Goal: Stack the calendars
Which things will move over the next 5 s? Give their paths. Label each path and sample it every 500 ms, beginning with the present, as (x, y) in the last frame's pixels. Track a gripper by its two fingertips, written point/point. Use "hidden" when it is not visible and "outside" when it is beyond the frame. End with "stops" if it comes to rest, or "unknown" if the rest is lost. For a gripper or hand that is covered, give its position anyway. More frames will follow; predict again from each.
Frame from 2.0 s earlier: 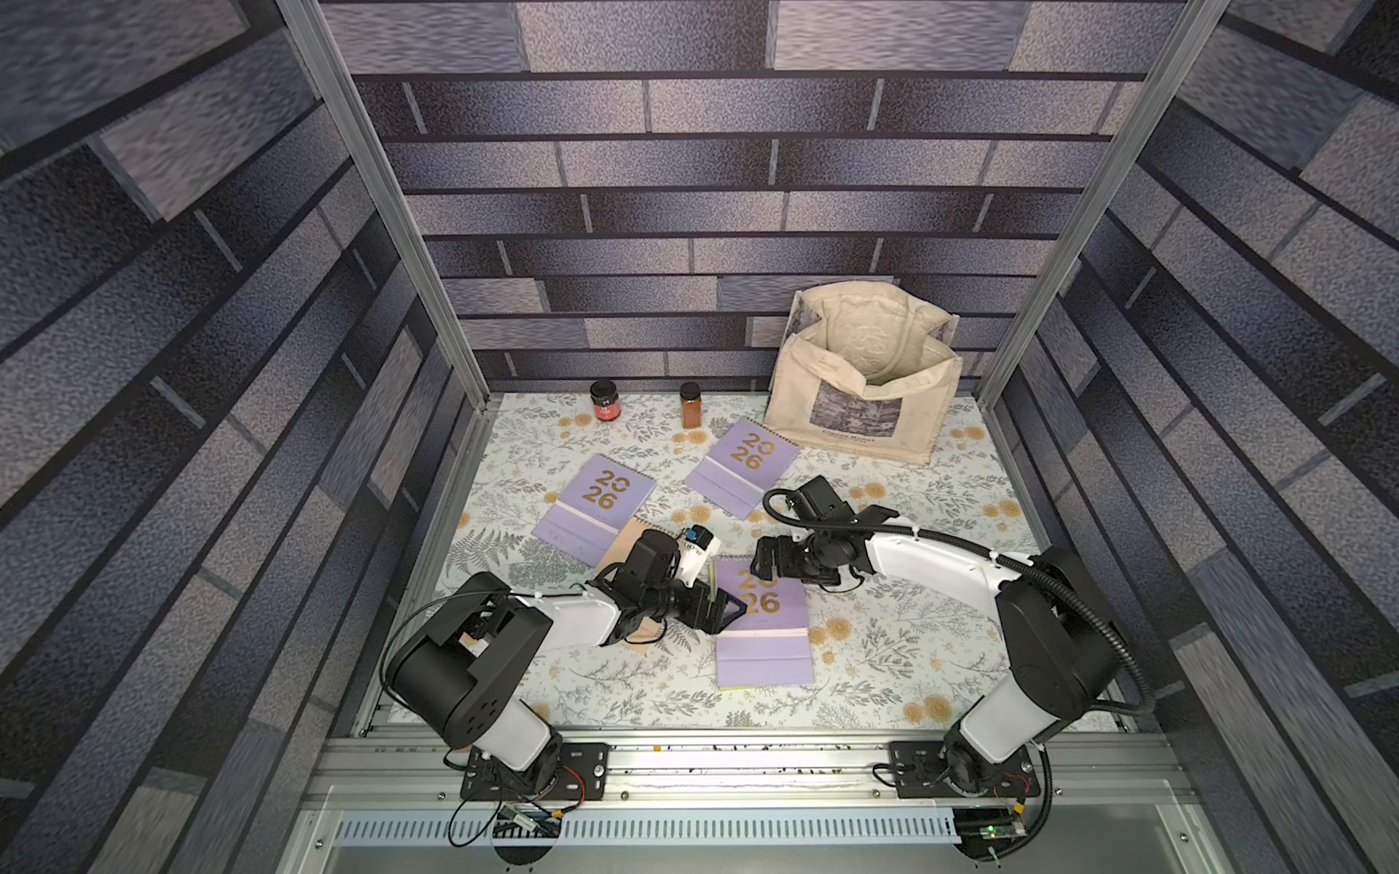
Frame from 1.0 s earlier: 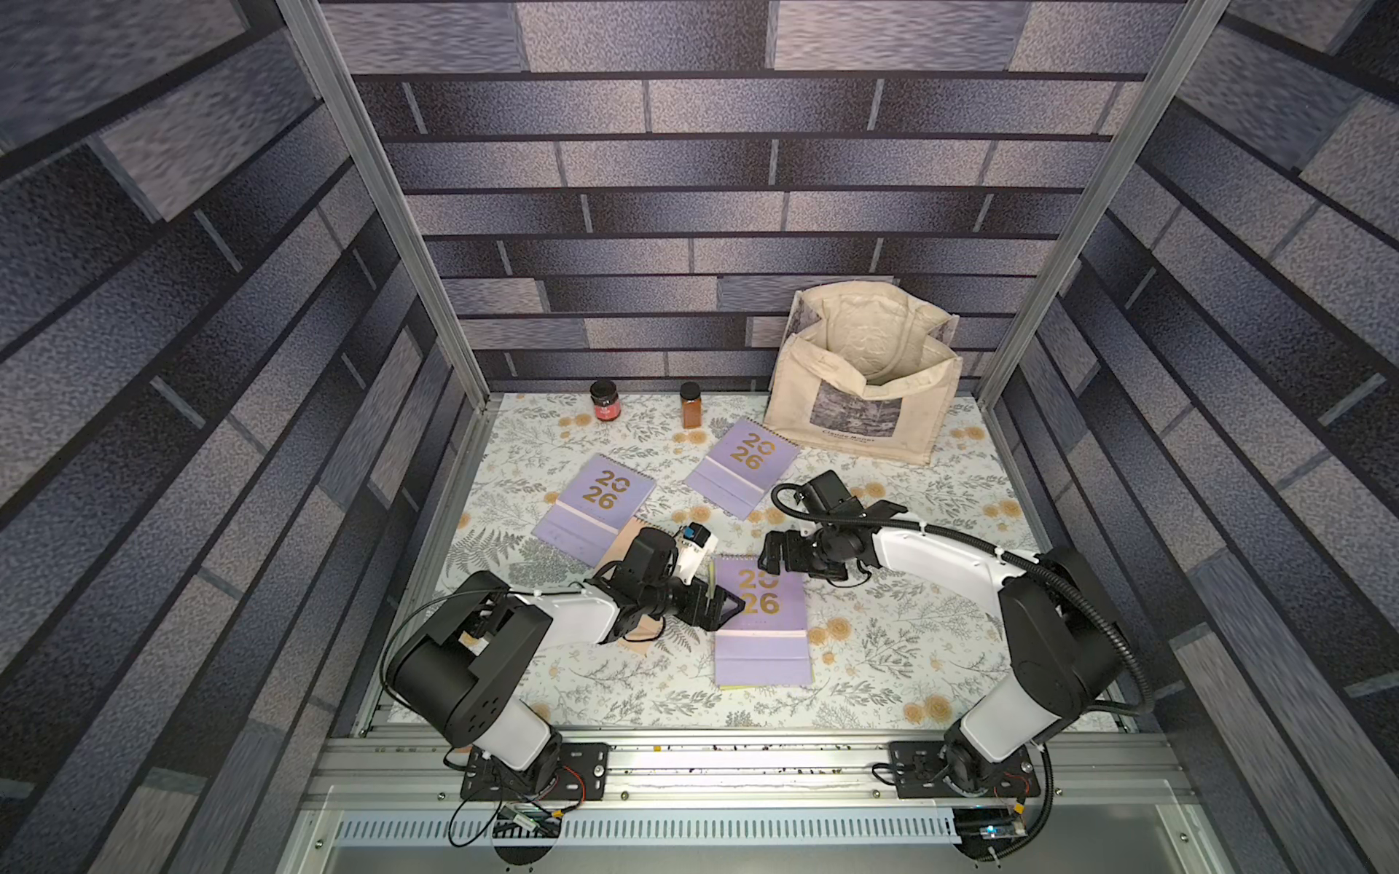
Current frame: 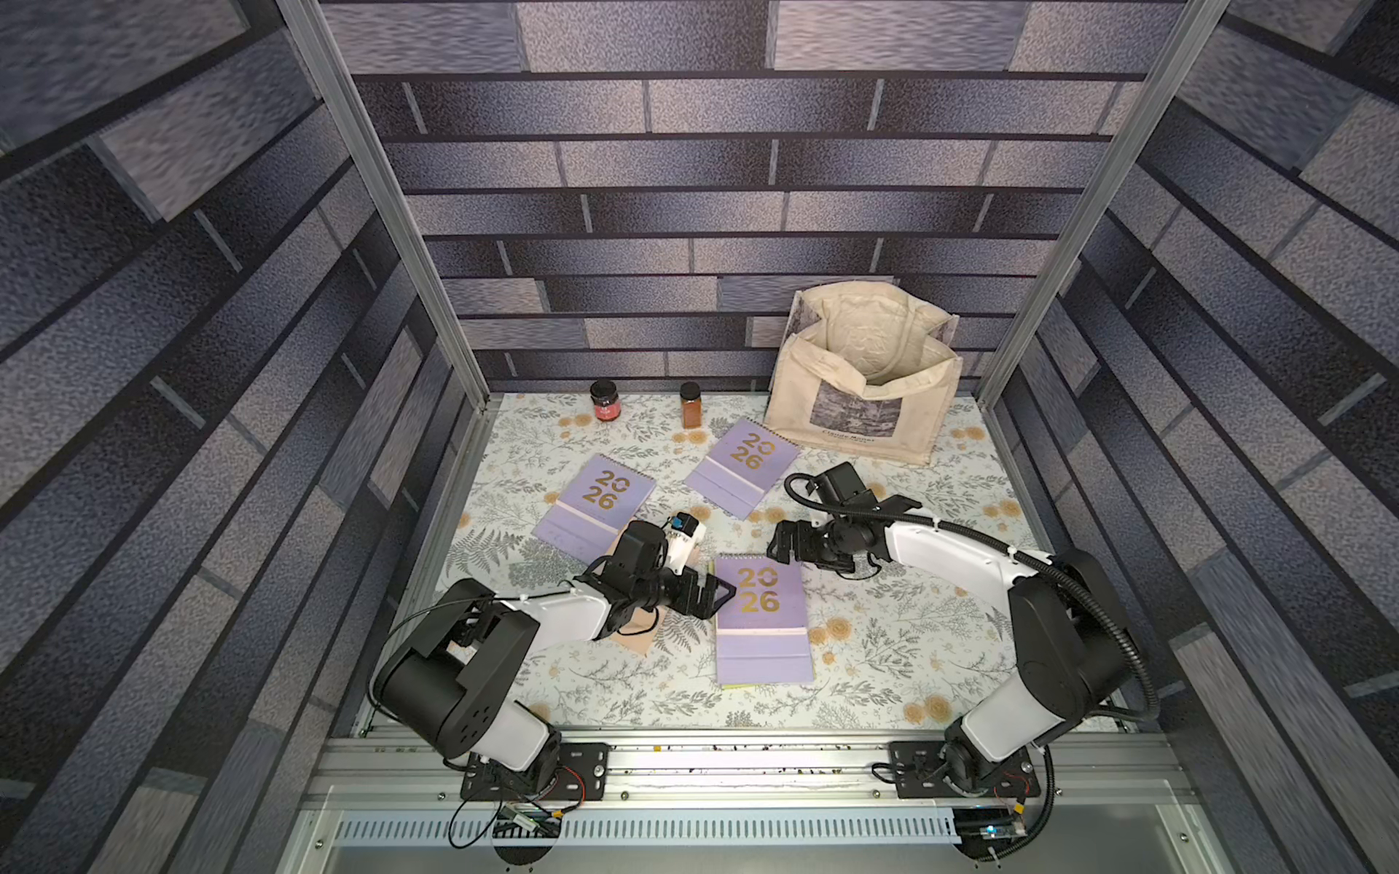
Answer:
robot's left gripper: (697, 576)/(734, 592) (698, 578)/(735, 592) (711, 575)/(747, 588) (688, 554)/(731, 568) (688, 555)/(732, 568) (696, 567)/(737, 578) (701, 567)/(741, 576) (703, 571)/(743, 581) (709, 574)/(748, 584) (709, 573)/(749, 582) (634, 522)/(682, 523)
robot's right gripper: (768, 554)/(813, 562) (757, 562)/(800, 569) (744, 556)/(785, 561) (770, 560)/(814, 568) (778, 615)/(824, 623) (776, 643)/(824, 649) (768, 650)/(814, 654) (766, 652)/(813, 655) (766, 652)/(813, 655) (761, 651)/(808, 653) (752, 604)/(800, 602)

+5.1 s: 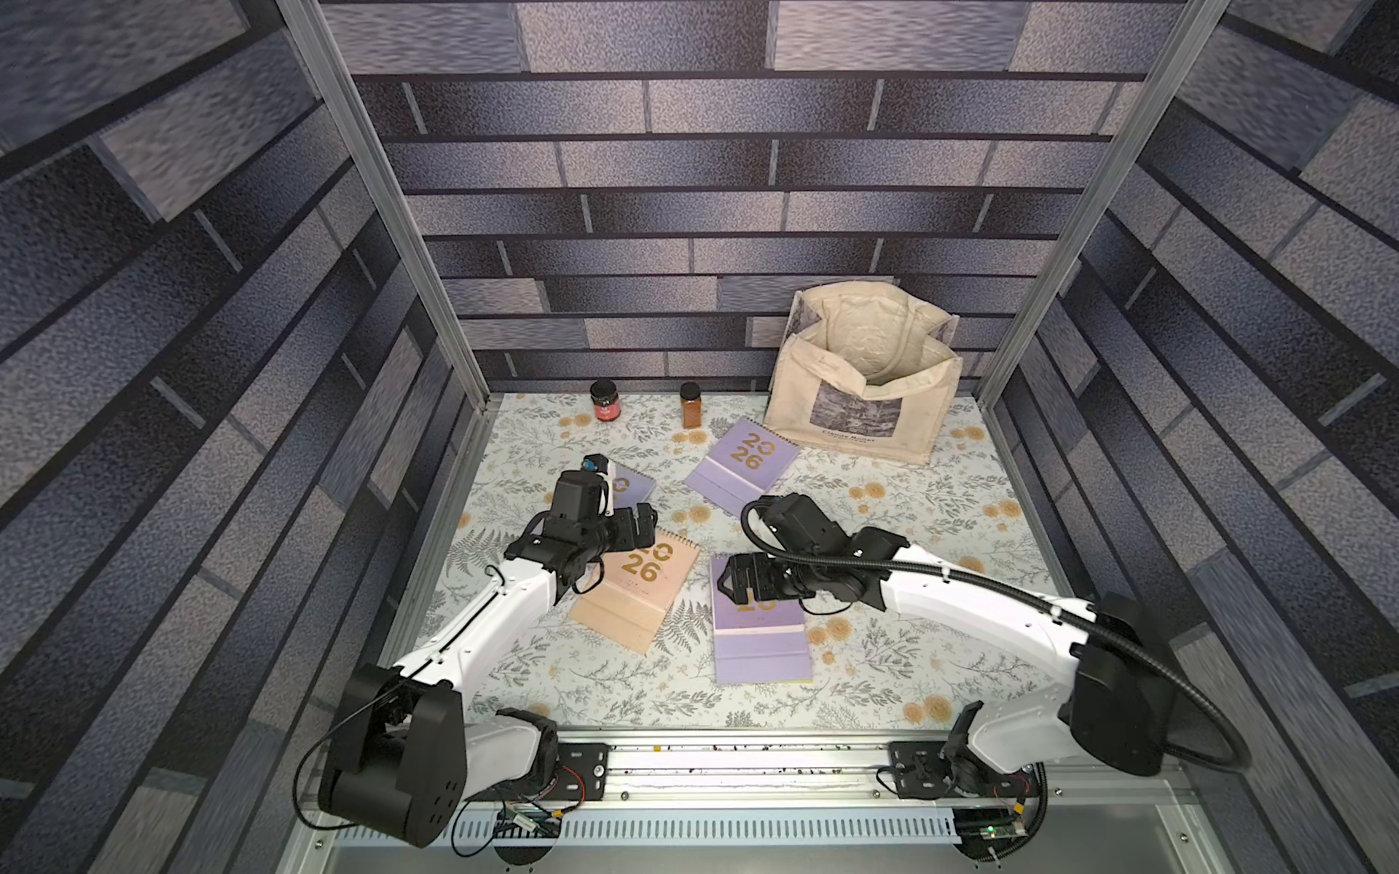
robot's left gripper: (607, 521)/(657, 517) (574, 555)/(624, 540) (580, 576)/(627, 559) (596, 578)/(639, 561) (602, 580)/(644, 565) (589, 581)/(636, 564) (607, 562)/(647, 547) (610, 563)/(647, 549) (621, 552)/(650, 541) stops
robot's right gripper: (719, 586)/(767, 582) (652, 588)/(699, 591) (638, 573)/(685, 581) (639, 577)/(685, 587) (648, 570)/(689, 583) (653, 562)/(693, 573) (649, 564)/(688, 573) (653, 564)/(687, 573) (662, 564)/(687, 571) (655, 567)/(676, 572) (648, 564)/(679, 570)

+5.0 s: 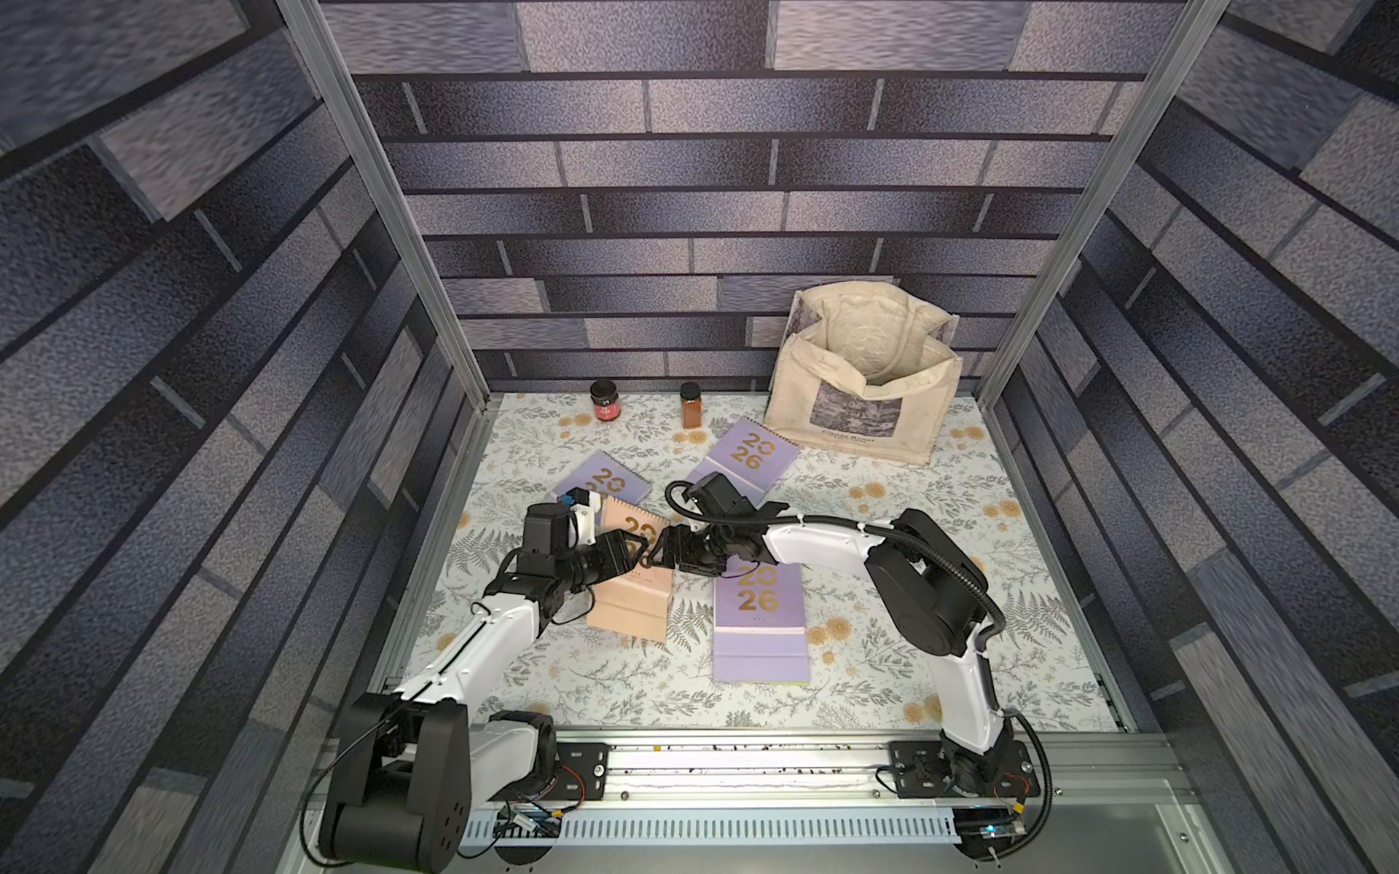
peach 2026 calendar: (634, 566) (634, 542) (638, 521) (645, 506) (651, 498) (697, 535) (751, 594) (765, 617) stops
robot's left gripper: (626, 553)/(648, 544) (625, 527)/(643, 519) (628, 504)/(643, 497) (641, 490)/(653, 484) (644, 490)/(659, 483) (629, 485)/(660, 482) (660, 504)/(695, 507) (672, 513)/(707, 517) (680, 519)/(714, 524) (698, 533)/(730, 540) (711, 547)/(740, 556)
robot's right gripper: (647, 562)/(678, 569) (649, 543)/(672, 551) (657, 519)/(666, 523) (654, 509)/(662, 513) (657, 499)/(659, 499) (702, 532)/(705, 533) (757, 602)/(760, 604) (770, 611)/(774, 613) stops

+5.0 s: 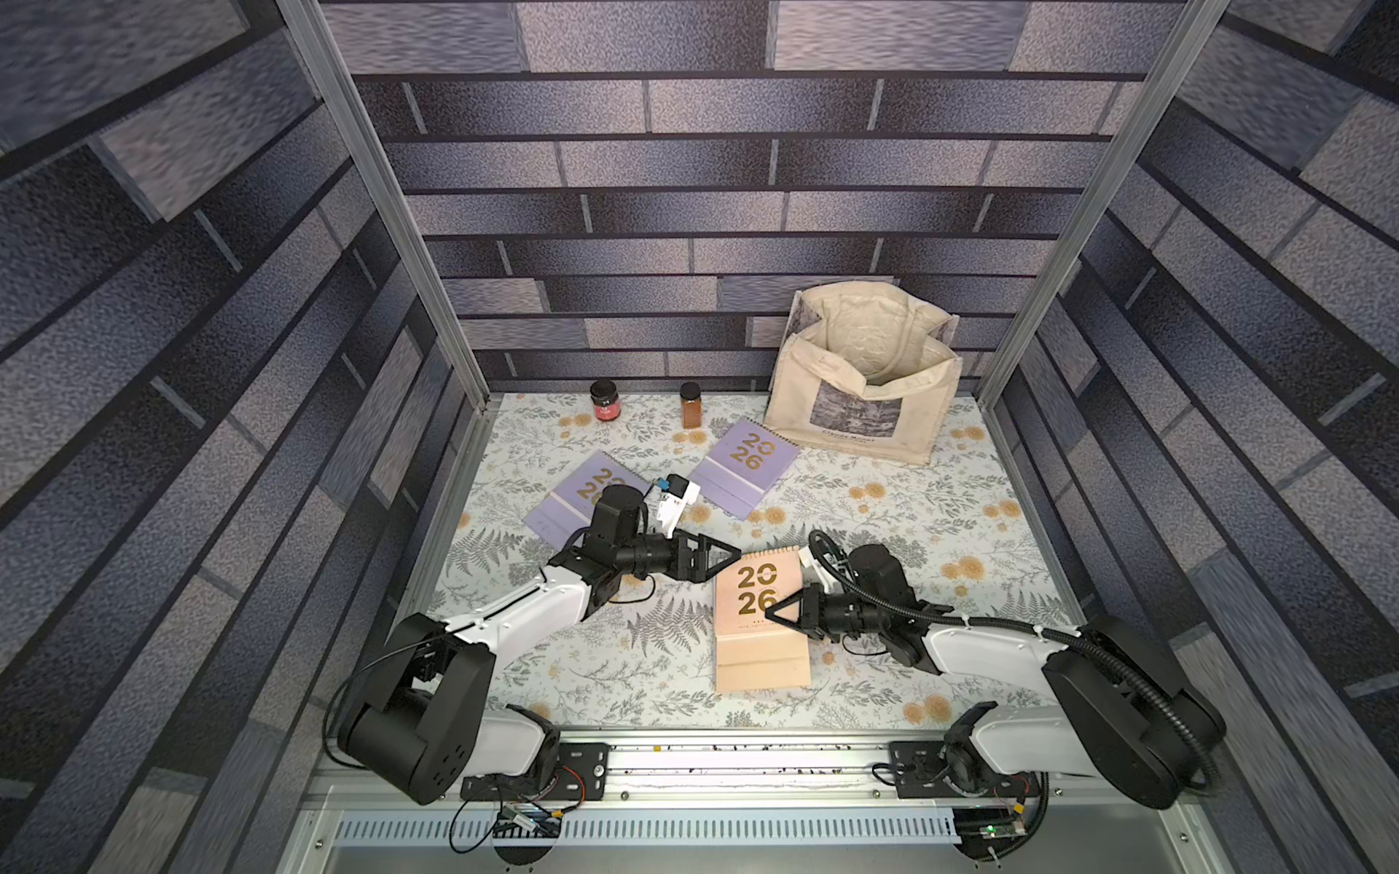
robot's left gripper: (711, 547)/(740, 556) (727, 567)/(754, 577) (736, 578)/(763, 587) (743, 576)/(769, 584) (744, 575)/(770, 583) (745, 572)/(772, 579) (735, 545)/(766, 553) (691, 575)/(725, 581) stops
robot's right gripper: (768, 613)/(770, 615) (766, 614)/(769, 616) (766, 613)/(769, 615) (769, 616)/(776, 621) (765, 607)/(787, 620) (775, 606)/(813, 621) (791, 615)/(835, 629) (787, 615)/(831, 628) (768, 616)/(813, 627) stops

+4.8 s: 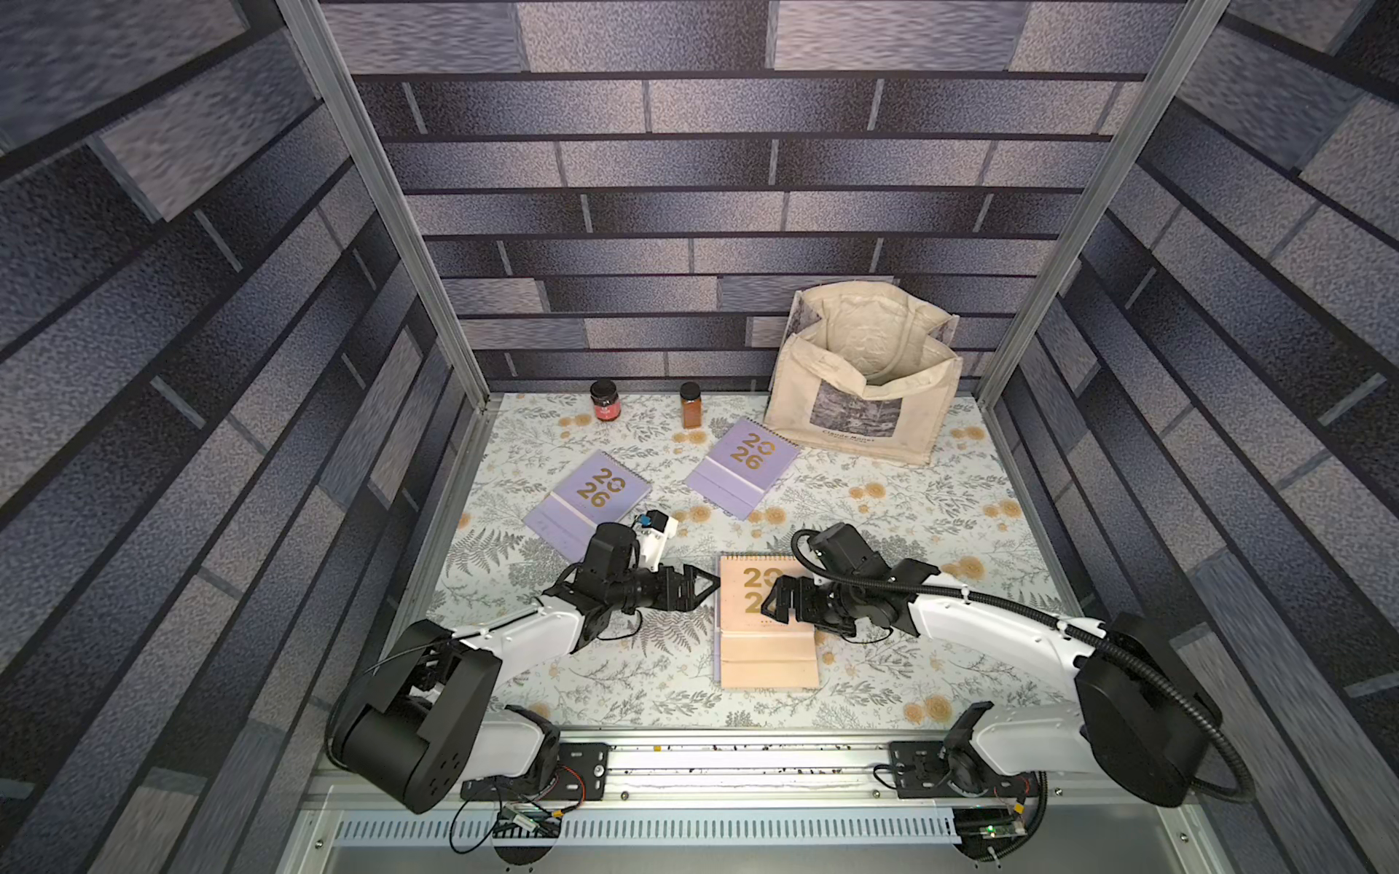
robot's left gripper: (684, 580)/(719, 583) (687, 579)/(721, 582) (688, 578)/(723, 581) (689, 578)/(723, 582) (690, 579)/(725, 583) (694, 582)/(729, 588) (701, 581)/(735, 587) (710, 568)/(744, 572) stops
robot's right gripper: (762, 610)/(809, 621) (761, 610)/(809, 621) (757, 612)/(806, 622) (752, 613)/(803, 623) (760, 598)/(810, 609) (755, 587)/(805, 596) (768, 607)/(818, 617) (766, 634)/(818, 643) (754, 648)/(806, 654) stops

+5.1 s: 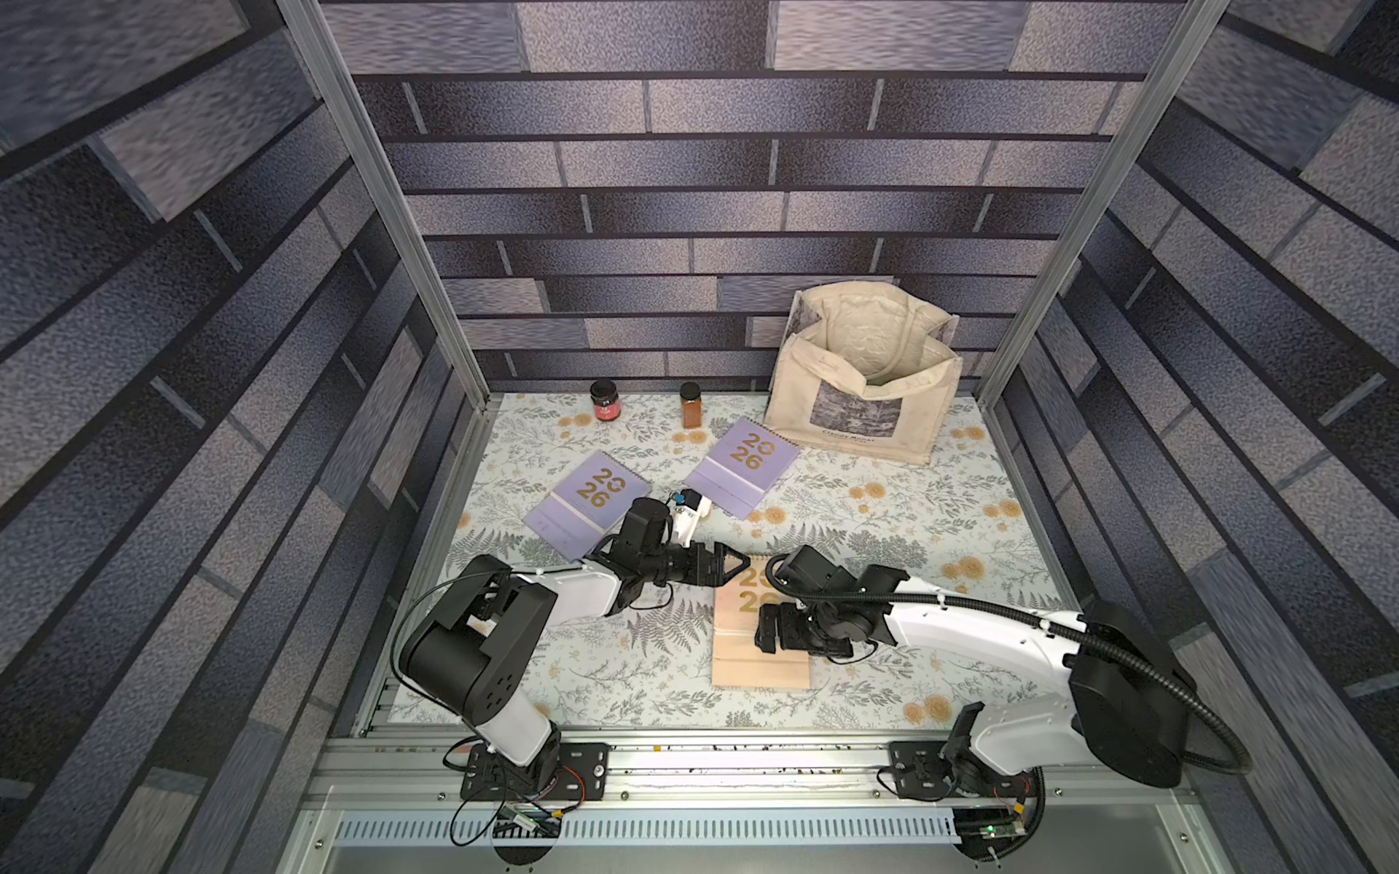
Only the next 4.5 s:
purple 2026 calendar: (743, 465) (743, 465) (743, 465) (743, 465) (743, 465) (742, 469) (740, 478) (738, 486) stops
robot's left gripper: (715, 558)/(747, 561) (667, 472)/(708, 470) (667, 443)/(708, 440) (673, 451)/(713, 451) (683, 455)/(718, 454) (702, 467)/(731, 466) (699, 490)/(729, 489) (686, 483)/(717, 481) (696, 478)/(723, 478) (702, 485)/(719, 484)
robot's right gripper: (758, 639)/(811, 644) (771, 532)/(820, 544) (753, 454)/(792, 467) (746, 459)/(783, 471) (744, 462)/(781, 474) (745, 462)/(780, 475) (736, 470)/(772, 480) (746, 484)/(782, 494) stops

